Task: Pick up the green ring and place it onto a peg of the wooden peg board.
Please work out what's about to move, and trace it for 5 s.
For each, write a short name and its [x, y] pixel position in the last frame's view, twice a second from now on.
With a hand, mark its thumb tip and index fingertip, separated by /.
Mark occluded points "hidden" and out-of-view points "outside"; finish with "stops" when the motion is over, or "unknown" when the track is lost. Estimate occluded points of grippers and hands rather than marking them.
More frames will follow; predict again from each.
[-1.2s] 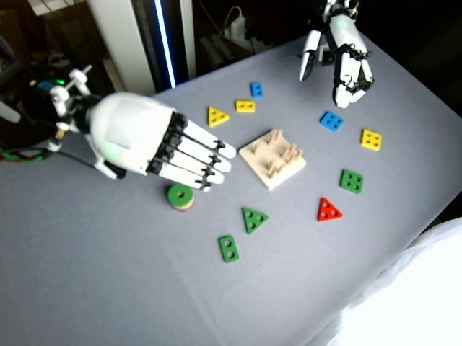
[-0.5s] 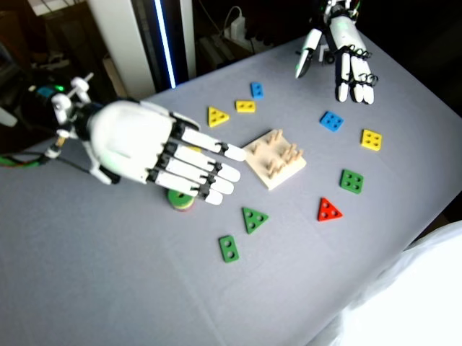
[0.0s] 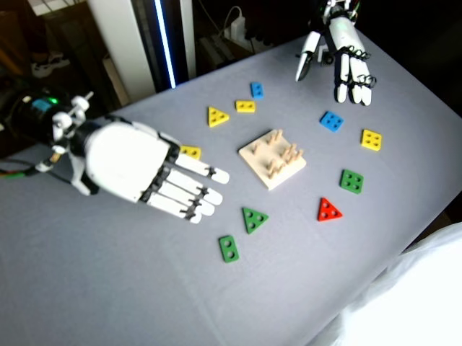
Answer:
green-topped ring stack: hidden [180, 197] [180, 197] hidden hidden hidden hidden hidden hidden [253, 153] [253, 153]
left robot hand: [180, 148]/[227, 179] [169, 165]/[217, 194] [170, 177]/[213, 197] [172, 185]/[202, 200] [204, 164]/[228, 173] [237, 142]/[259, 147] [249, 135]/[273, 140] [248, 140]/[271, 145] [248, 141]/[272, 145] [246, 139]/[276, 143] [243, 129]/[281, 130]
right robot hand: [297, 80]/[340, 102] [295, 81]/[339, 105] [294, 81]/[336, 105] [293, 81]/[333, 106] [292, 83]/[330, 108] [291, 84]/[328, 110] [291, 85]/[327, 110] [290, 85]/[328, 110] [289, 85]/[328, 110] [289, 84]/[328, 110] [291, 83]/[331, 107]

